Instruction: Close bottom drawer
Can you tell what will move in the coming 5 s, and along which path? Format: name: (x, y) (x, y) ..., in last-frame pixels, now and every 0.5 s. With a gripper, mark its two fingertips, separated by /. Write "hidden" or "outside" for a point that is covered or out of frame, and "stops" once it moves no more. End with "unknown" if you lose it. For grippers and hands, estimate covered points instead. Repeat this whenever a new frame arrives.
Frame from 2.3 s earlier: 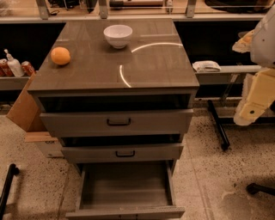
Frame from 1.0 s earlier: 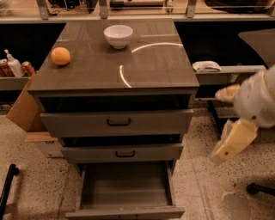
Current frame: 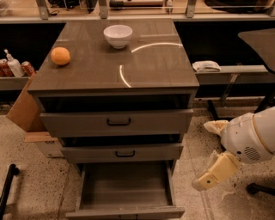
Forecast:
robot gripper with yellow fingers: (205, 125)/(195, 186) (192, 135)/(183, 193) (177, 151)/(168, 203) (167, 163)/(159, 212) (166, 166)/(159, 214) (163, 168)/(159, 216) (162, 171)/(161, 218) (161, 173)/(162, 218) (159, 177)/(166, 218) (160, 183)/(172, 218) (160, 187)/(174, 218)

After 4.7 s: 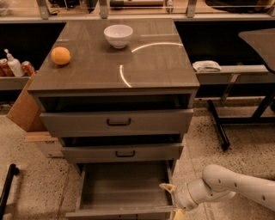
gray drawer with black handle: (126, 191) (126, 191) (126, 191) (126, 191) (126, 191) (126, 191) (126, 191) (126, 190) (126, 189) (126, 187) (126, 185)
robot gripper with yellow fingers: (160, 186)/(174, 218) (161, 188)/(175, 218) (160, 193)/(174, 218) (159, 199)/(172, 218) (160, 211)/(167, 218) (160, 218)/(164, 218) (158, 218)/(160, 218) (156, 218)/(158, 218) (153, 216)/(155, 218) stops

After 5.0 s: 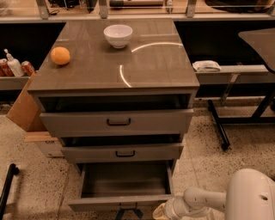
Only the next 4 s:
gray drawer with black handle: (126, 185) (126, 182) (126, 179) (126, 177) (126, 174) (126, 172) (126, 171) (126, 169) (126, 167)
robot gripper with yellow fingers: (153, 214)/(155, 218) (153, 207)/(154, 211) (152, 201)/(154, 205) (151, 195)/(153, 198) (150, 189)/(152, 193) (149, 185)/(151, 189) (149, 182)/(150, 186) (149, 178)/(151, 182) (150, 174)/(151, 177)

